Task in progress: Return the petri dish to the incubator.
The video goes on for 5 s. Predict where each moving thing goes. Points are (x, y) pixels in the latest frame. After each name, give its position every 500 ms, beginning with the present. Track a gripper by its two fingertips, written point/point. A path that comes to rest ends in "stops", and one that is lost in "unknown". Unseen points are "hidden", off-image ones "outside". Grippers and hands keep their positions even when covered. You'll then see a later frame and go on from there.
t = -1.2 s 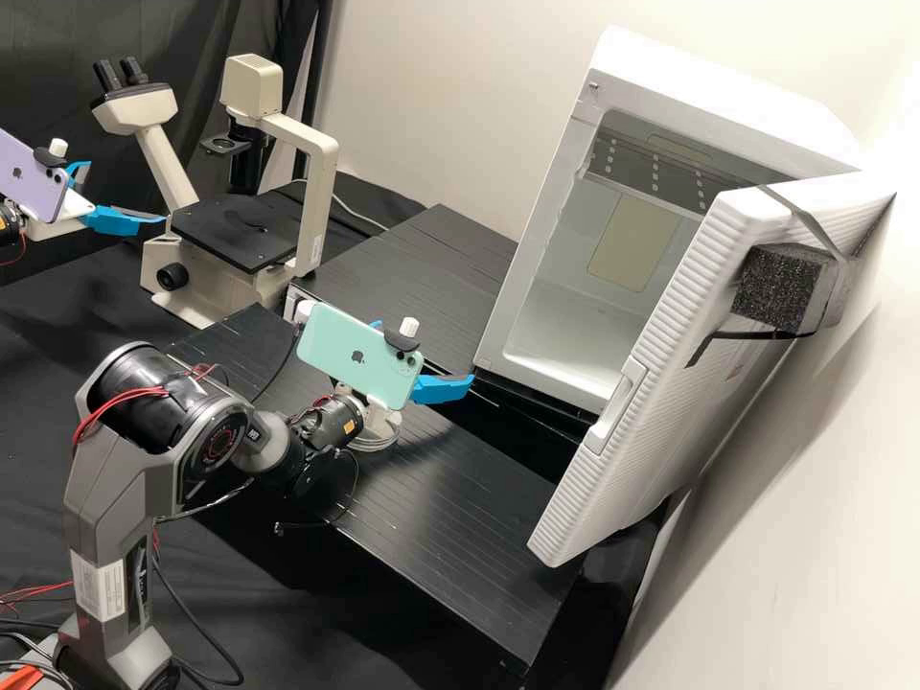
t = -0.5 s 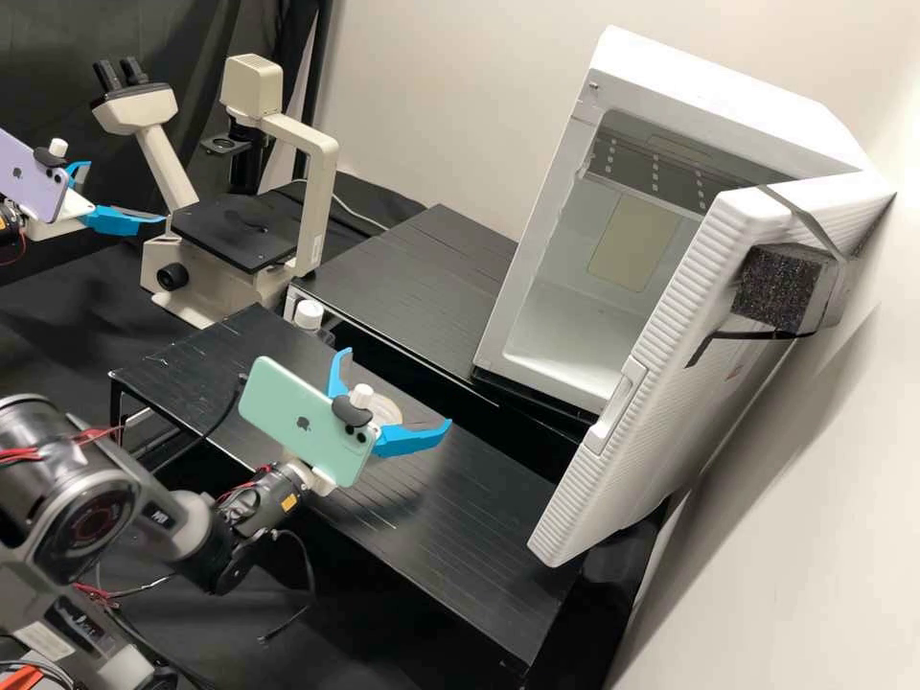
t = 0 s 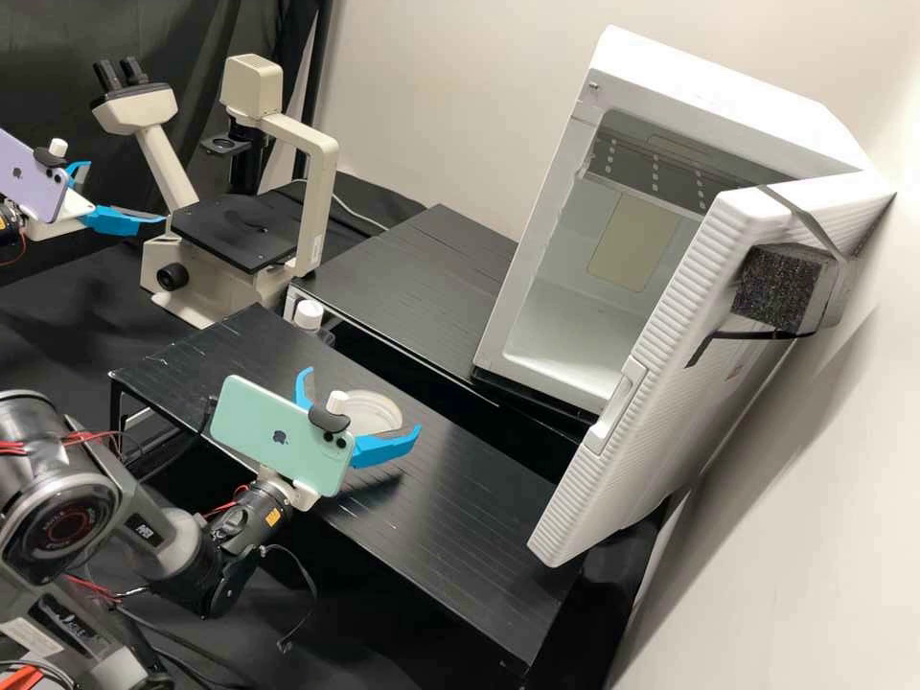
clear petri dish: (364, 420) (364, 420) (364, 420) (364, 418) (352, 411) (346, 410) (443, 447) (517, 416) (584, 369) (601, 352) (598, 352)
robot's right gripper: (414, 435)/(314, 380) (393, 442)/(321, 405) (392, 441)/(320, 405) (393, 441)/(322, 404) (385, 433)/(312, 397) (387, 430)/(315, 391) (463, 480)/(403, 422) (585, 442)/(527, 378) (627, 390)/(569, 333) (637, 375)/(580, 322) (618, 377)/(562, 333)

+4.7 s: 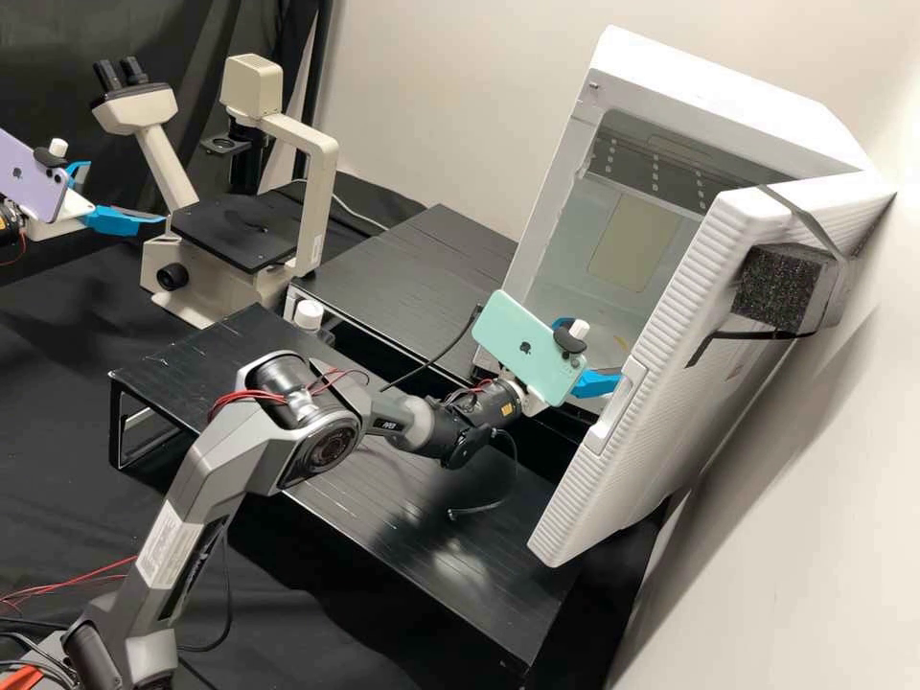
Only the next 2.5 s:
robot's right gripper: (624, 373)/(568, 324) (625, 378)/(570, 333) (632, 375)/(577, 331) (640, 388)/(564, 328) (632, 395)/(556, 333) (626, 420)/(549, 337)

